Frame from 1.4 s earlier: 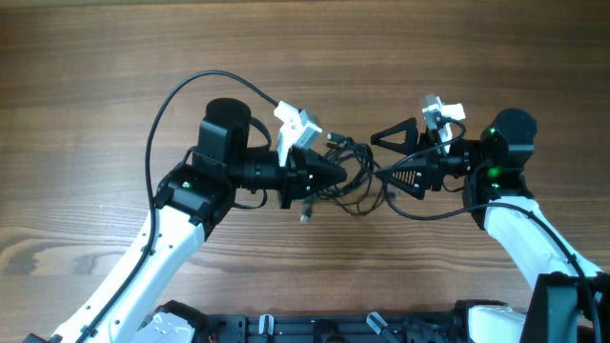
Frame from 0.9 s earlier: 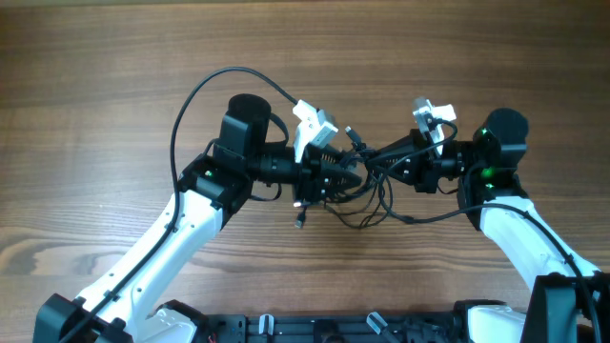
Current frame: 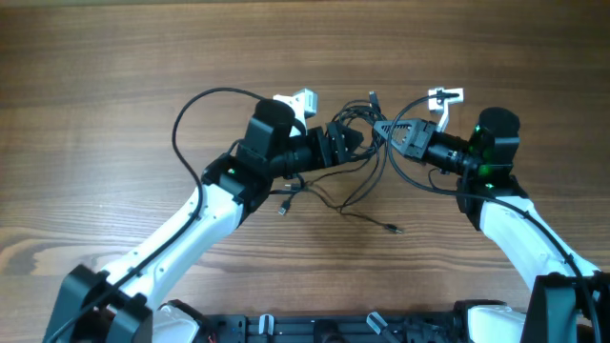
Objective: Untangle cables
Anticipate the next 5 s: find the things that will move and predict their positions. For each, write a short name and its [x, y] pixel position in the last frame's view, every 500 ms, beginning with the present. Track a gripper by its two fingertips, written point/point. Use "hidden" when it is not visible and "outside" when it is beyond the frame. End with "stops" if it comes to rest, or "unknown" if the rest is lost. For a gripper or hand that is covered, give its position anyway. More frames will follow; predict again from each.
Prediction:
tangled black cable bundle: [353, 152] [349, 151] [345, 149] [341, 149] [329, 146] [328, 154] [345, 169] [332, 174] [324, 171] [324, 164] [326, 164]
robot's left gripper: [333, 145]/[361, 138] [342, 142]/[342, 142] [336, 132]/[336, 132] [331, 139]/[331, 139] [317, 97]/[317, 97] [323, 136]/[323, 136] [349, 158]/[350, 158] [331, 152]/[331, 152] [325, 146]/[325, 146] [332, 138]/[333, 138] [336, 141]/[336, 141]
robot's right gripper: [376, 126]/[376, 126] [371, 129]/[377, 139] [365, 141]/[375, 147] [352, 155]/[352, 155] [348, 164]/[359, 161] [350, 145]/[365, 141] [356, 144]/[361, 140] [350, 162]/[351, 161] [346, 161]/[357, 151] [357, 161]/[364, 163] [351, 170]/[355, 171]

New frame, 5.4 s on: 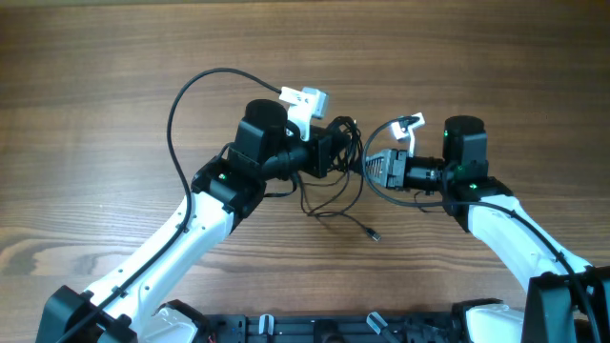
tangled black cable bundle: [337, 161] [342, 168] [342, 170] [333, 164] [330, 166] [330, 166] [329, 167] [319, 165] [310, 164] [300, 166] [294, 157]
robot's left gripper: [348, 139]/[348, 139] [370, 157]/[370, 157] [360, 164]/[360, 164] [333, 138]/[353, 150] [270, 161]/[308, 145] [276, 143]/[313, 143] [295, 144]/[332, 156] [309, 147]/[311, 148] [292, 134]/[293, 134] [279, 147]/[279, 148] [271, 144]/[272, 144]
robot's right gripper: [352, 165]/[355, 167] [355, 150]/[356, 151] [389, 128]/[391, 131] [363, 164]/[362, 158] [361, 165]/[381, 176] [364, 147]/[384, 162] [364, 142]/[382, 162] [360, 144]/[380, 162] [355, 153]/[373, 162] [332, 153]/[337, 138] [305, 156]/[313, 150]

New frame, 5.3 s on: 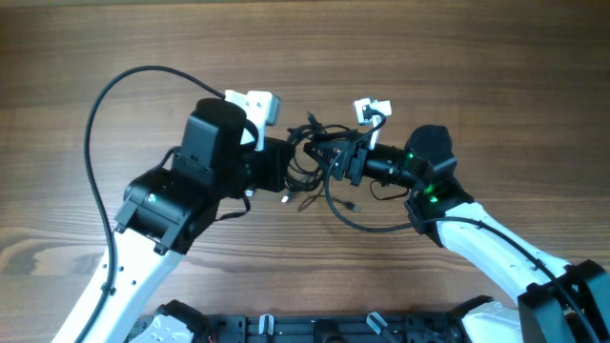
tangled black cable bundle: [307, 160] [304, 175] [305, 174] [310, 166] [310, 169] [310, 169] [311, 170] [313, 170] [311, 172] [311, 175] [284, 175]
robot's left gripper: [291, 148]/[291, 148] [294, 137]/[294, 137] [271, 143]/[320, 141] [273, 158]/[320, 154] [287, 160]/[297, 159] [256, 154]/[303, 148] [261, 159]/[308, 150] [265, 168]/[312, 160] [273, 180]/[317, 170] [291, 175]/[315, 169] [275, 168]/[275, 168]
robot's right gripper: [306, 147]/[312, 141] [306, 168]/[306, 168] [310, 155]/[311, 155] [312, 149]/[312, 150] [311, 155]/[312, 155] [311, 154]/[312, 155] [311, 154]/[313, 155] [311, 154]/[313, 155] [312, 153]/[313, 154] [311, 157]/[312, 158] [306, 164]/[317, 176]

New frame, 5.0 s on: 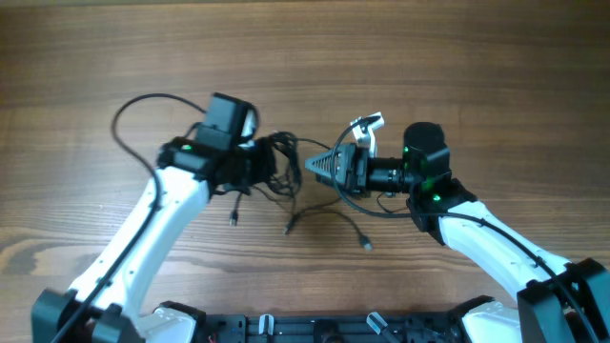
tangled black cable bundle: [284, 175] [263, 163] [274, 157] [270, 147] [259, 143] [284, 143] [303, 145] [294, 167] [279, 168] [276, 168] [300, 161]
robot's left gripper: [275, 168]/[275, 168] [245, 151]/[246, 151] [257, 150]/[257, 150] [276, 150]/[277, 150] [239, 139]/[239, 139] [273, 136]/[273, 136] [297, 141]/[297, 141] [276, 135]/[284, 135] [250, 150]/[290, 140] [275, 164]/[295, 150] [312, 118]/[312, 118]
robot's right gripper: [306, 164]/[317, 176] [307, 160]/[309, 150] [284, 162]/[292, 154] [324, 145]/[339, 149] [335, 138]/[344, 130] [297, 158]/[304, 155] [303, 144]/[314, 154] [318, 163]/[341, 172] [330, 146]/[340, 144] [330, 154]/[344, 161] [340, 162]/[363, 175]

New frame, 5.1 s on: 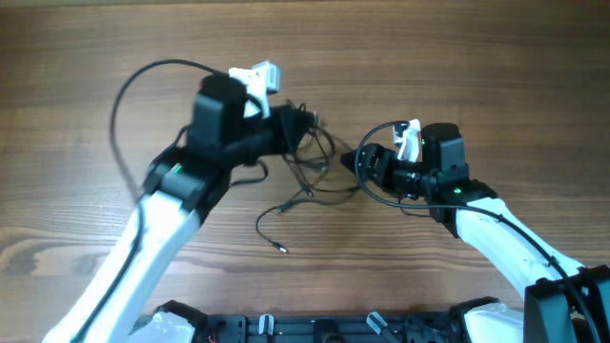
tangled black cable bundle: [306, 159] [291, 183] [312, 170] [409, 128] [418, 151] [351, 177] [342, 190] [344, 189] [335, 192] [304, 201] [304, 201]
robot's left gripper: [311, 118]/[311, 118] [291, 146]/[291, 146] [286, 150]/[287, 150] [157, 141]/[157, 141] [128, 168]/[146, 131] [218, 157]/[250, 132] [250, 160]/[287, 141] [327, 200]/[344, 187] [318, 199]/[318, 199] [304, 171]/[317, 166] [224, 165]/[263, 137]
robot's right gripper: [343, 158]/[368, 172] [331, 151]/[351, 147] [324, 157]/[324, 157] [471, 125]/[471, 125] [462, 137]/[463, 137] [356, 163]/[383, 159] [395, 157]/[427, 180] [395, 180]/[430, 205] [395, 180]/[430, 205] [392, 179]/[426, 204] [347, 187]/[371, 186]

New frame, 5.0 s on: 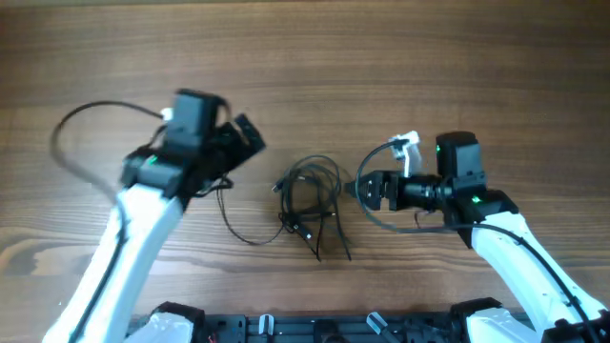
tangled black cable bundle: [304, 201] [304, 201] [315, 194] [323, 190] [323, 190] [323, 189] [322, 188] [320, 184] [311, 166] stops
robot's left gripper: [224, 165]/[263, 137] [191, 173]/[230, 140] [212, 180]/[250, 149] [229, 185]/[266, 154] [241, 179]/[275, 146] [223, 175]/[254, 138] [209, 181]/[238, 142] [211, 189]/[242, 152] [249, 167]/[282, 142] [302, 154]/[305, 152] [256, 140]/[256, 139]
robot's right gripper: [347, 187]/[371, 186] [286, 235]/[316, 206] [358, 203]/[358, 203] [356, 203]/[386, 203] [347, 150]/[391, 145] [298, 203]/[317, 200] [309, 204]/[320, 204] [312, 212]/[313, 211] [300, 165]/[300, 165] [299, 168]/[299, 167] [325, 170]/[325, 170]

